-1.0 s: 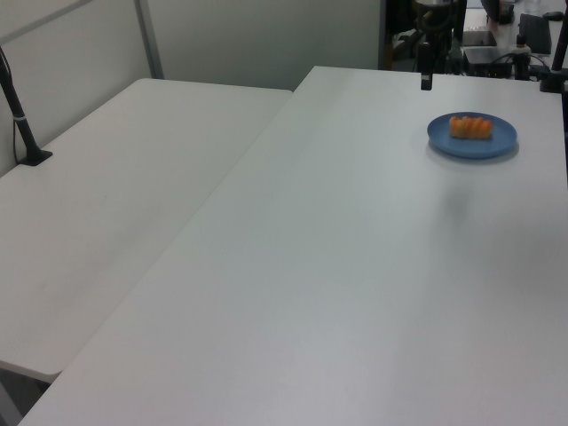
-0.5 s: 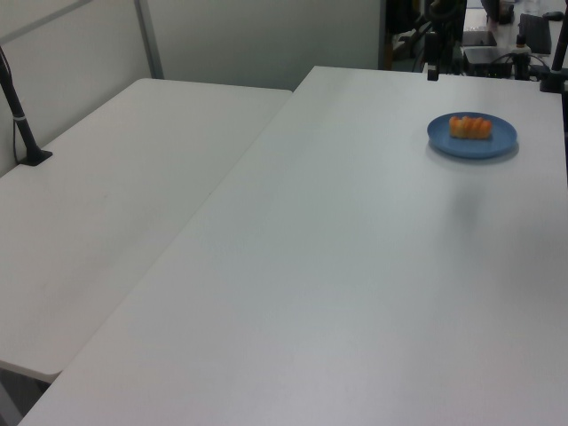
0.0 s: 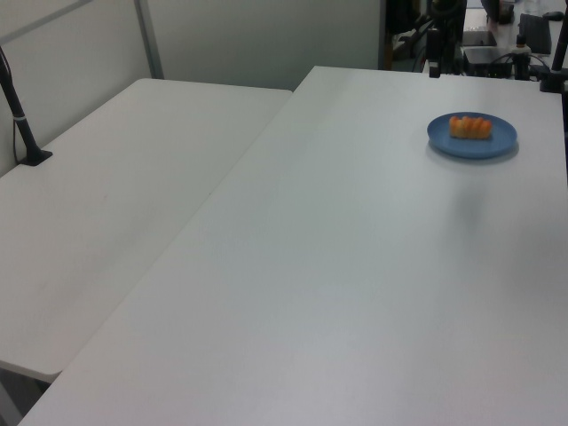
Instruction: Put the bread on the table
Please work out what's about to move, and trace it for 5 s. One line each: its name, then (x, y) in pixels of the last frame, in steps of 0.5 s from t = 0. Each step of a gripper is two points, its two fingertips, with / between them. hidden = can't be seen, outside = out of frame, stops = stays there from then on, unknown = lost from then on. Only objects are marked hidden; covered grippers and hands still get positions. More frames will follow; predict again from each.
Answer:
golden bread roll: (470, 128) (470, 128) (470, 128) (470, 128) (470, 128) (470, 128) (472, 120) (473, 78) (435, 64) (384, 105) (319, 184)
gripper: (448, 63)/(435, 78) (473, 60)/(459, 73) (481, 80)/(466, 93) (474, 107)/(462, 123) (474, 113)/(465, 127) (469, 123)/(464, 131) (470, 118)/(469, 120) (473, 77)/(472, 78) (433, 60)/(432, 61) (387, 99)/(386, 101) (310, 181)/(308, 182)

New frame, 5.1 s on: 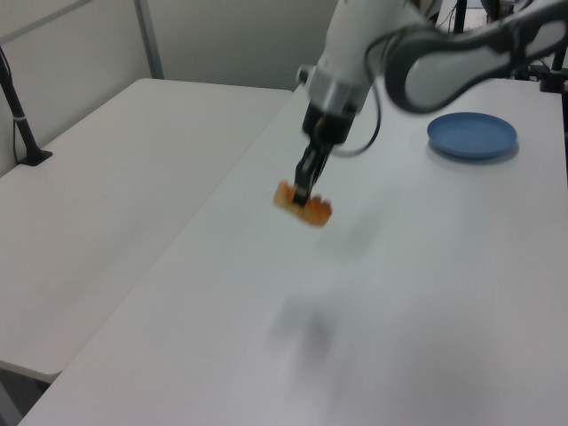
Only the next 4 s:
golden bread roll: (303, 204) (296, 300) (296, 313) (297, 303) (296, 309) (293, 318) stops
gripper: (301, 201)/(299, 202) (293, 295)/(292, 298) (293, 313)/(291, 315) (297, 301)/(282, 321) (300, 296)/(280, 321) (290, 254)/(268, 275) (335, 157)/(317, 173) (422, 77)/(413, 90) (470, 38)/(459, 49)

